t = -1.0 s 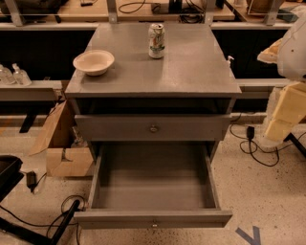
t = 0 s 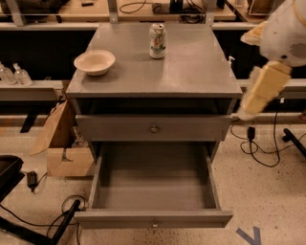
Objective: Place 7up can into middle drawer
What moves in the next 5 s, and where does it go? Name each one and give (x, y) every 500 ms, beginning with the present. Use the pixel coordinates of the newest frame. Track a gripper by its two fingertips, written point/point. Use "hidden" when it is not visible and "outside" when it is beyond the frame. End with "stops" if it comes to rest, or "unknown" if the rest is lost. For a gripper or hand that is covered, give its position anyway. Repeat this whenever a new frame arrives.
7up can: (157, 41) (157, 41) (157, 41) (157, 41) (157, 41) (157, 41) (157, 41) (157, 41) (157, 41) (155, 40) (159, 32)
robot gripper with yellow fingers: (244, 116)/(242, 39) (221, 92)/(228, 26) (198, 68)/(214, 13) (183, 52)/(204, 4) (172, 50)/(196, 7) (158, 46)/(185, 10) (146, 40)/(177, 10) (143, 41)/(175, 16) (142, 42)/(169, 24) (145, 37)/(157, 27) (150, 30)/(160, 19)

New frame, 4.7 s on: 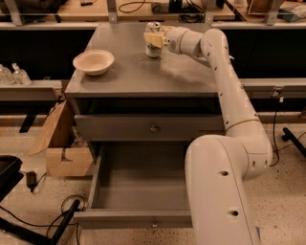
7up can: (153, 39) (161, 28) (178, 20) (187, 29) (167, 69) (151, 94) (150, 115) (150, 145) (150, 160) (149, 168) (151, 173)
robot gripper with yellow fingers: (145, 36)/(155, 27) (153, 27)/(163, 15) (167, 17)/(178, 5) (175, 27)/(187, 12) (157, 70)/(168, 49) (142, 96)/(152, 75) (143, 117)/(151, 97) (144, 148)/(151, 129) (145, 165)/(151, 146) (145, 173)/(150, 155) (146, 178)/(150, 161)

